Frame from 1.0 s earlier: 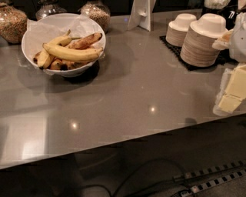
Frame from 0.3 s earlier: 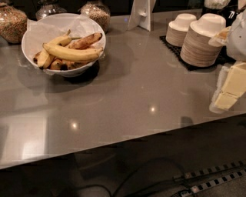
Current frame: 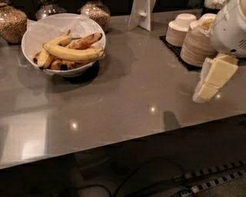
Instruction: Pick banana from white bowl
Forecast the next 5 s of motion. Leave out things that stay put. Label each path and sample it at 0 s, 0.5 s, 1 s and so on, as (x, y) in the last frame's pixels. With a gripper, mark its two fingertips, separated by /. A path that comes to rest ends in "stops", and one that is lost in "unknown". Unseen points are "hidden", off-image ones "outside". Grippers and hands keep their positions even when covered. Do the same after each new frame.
robot gripper with yellow fingers: (197, 101)/(193, 30) (164, 82)/(161, 15) (133, 67)/(133, 2) (112, 67)/(110, 4) (105, 67)/(102, 5) (92, 62)/(91, 18) (79, 57)/(79, 32) (74, 60)/(75, 36) (71, 62)/(71, 36) (72, 63)/(72, 40) (72, 63)/(73, 45)

